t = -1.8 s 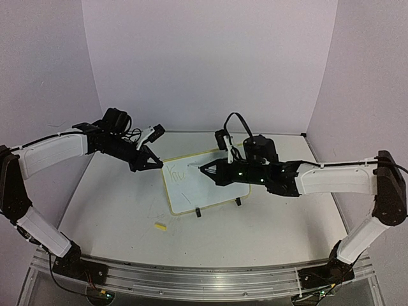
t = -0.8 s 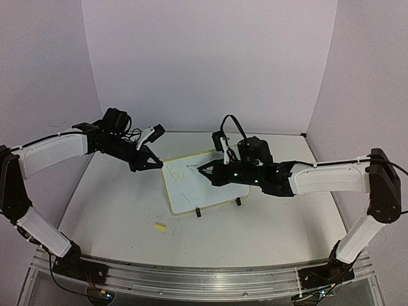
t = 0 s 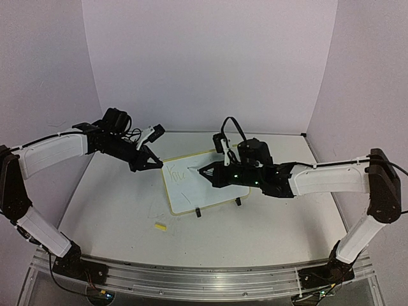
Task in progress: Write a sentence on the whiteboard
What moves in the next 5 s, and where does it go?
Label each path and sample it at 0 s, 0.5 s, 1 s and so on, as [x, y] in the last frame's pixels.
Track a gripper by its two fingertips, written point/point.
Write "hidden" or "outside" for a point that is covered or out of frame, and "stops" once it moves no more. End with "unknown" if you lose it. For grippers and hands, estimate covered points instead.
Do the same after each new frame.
white marker pen: [201, 171] [203, 168] [205, 169] [206, 172] [206, 173] [207, 176] [208, 176] [210, 171] stops
right gripper: [199, 169]/[200, 172] [201, 166]/[201, 169] [203, 167]/[203, 170] [203, 170]/[204, 173] [203, 171]/[204, 174] [204, 174]/[205, 177] [205, 174]/[206, 177] [208, 169]/[208, 172] stops

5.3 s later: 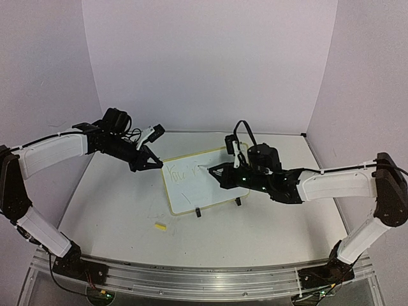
white marker pen: [211, 170] [210, 173] [212, 177] [214, 175] [215, 175] [228, 168] [236, 168] [233, 169] [229, 167] [226, 168] [225, 170]
right gripper: [208, 168]/[209, 171] [207, 171]/[208, 175] [209, 175]/[210, 178] [212, 173]/[212, 177] [213, 173]/[214, 176] [226, 166]/[227, 170] [234, 166]/[235, 170] [231, 167]/[231, 171] [227, 165]/[227, 168] [224, 166]/[224, 169] [223, 168]/[224, 171]

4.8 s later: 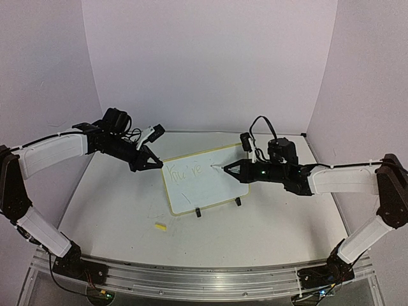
white marker pen: [225, 169] [226, 171] [229, 170] [232, 165] [232, 166] [230, 168] [230, 171] [231, 170] [232, 166] [233, 171] [233, 171]
right gripper: [223, 167]/[224, 170] [224, 169]/[224, 172] [227, 168]/[227, 171] [229, 164]/[230, 167] [230, 165]/[231, 168] [228, 166]/[228, 170] [228, 169]/[228, 173] [229, 168]/[229, 171] [229, 164]/[230, 167] [231, 170]/[231, 173] [231, 170]/[232, 173]

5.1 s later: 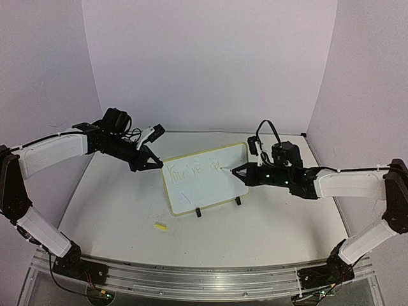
white marker pen: [233, 171] [243, 156] [244, 169] [239, 168] [237, 166] [237, 177] [238, 169] [237, 166] [239, 163] [239, 166] [238, 170]
right gripper: [231, 170]/[232, 173] [240, 154]/[241, 157] [241, 167]/[242, 170] [237, 166]/[238, 170] [235, 164]/[236, 167] [235, 175]/[236, 178] [236, 167]/[237, 170] [236, 164]/[236, 168] [237, 161]/[237, 165] [236, 164]/[237, 167] [235, 168]/[236, 171]

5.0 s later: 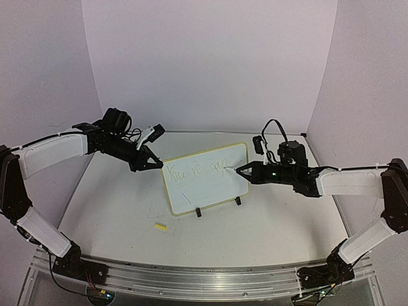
white marker pen: [238, 170] [240, 165] [243, 165] [243, 167] [241, 167] [242, 170] [244, 166] [244, 164] [245, 165] [247, 163] [247, 161]
right gripper: [235, 168]/[236, 171] [238, 163]/[239, 166] [241, 163]/[242, 166] [241, 165]/[241, 168] [239, 165]/[240, 168] [240, 168]/[240, 171] [242, 164]/[242, 167] [242, 162]/[243, 165] [243, 163]/[244, 166] [245, 161]/[245, 164] [245, 159]/[245, 162]

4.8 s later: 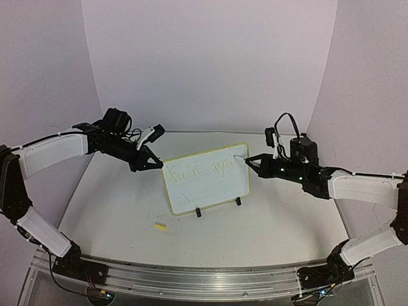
white marker pen: [247, 161] [247, 162] [248, 166] [248, 166] [250, 164] [251, 163] [252, 161] [252, 158] [252, 162] [253, 170] [257, 165]
right gripper: [245, 159]/[245, 162] [245, 160]/[245, 163] [246, 164]/[246, 167] [246, 164]/[247, 167] [248, 162]/[249, 165] [249, 161]/[250, 164] [250, 159]/[250, 162] [250, 156]/[251, 159] [251, 160]/[251, 164] [251, 169]/[252, 172] [254, 163]/[255, 166]

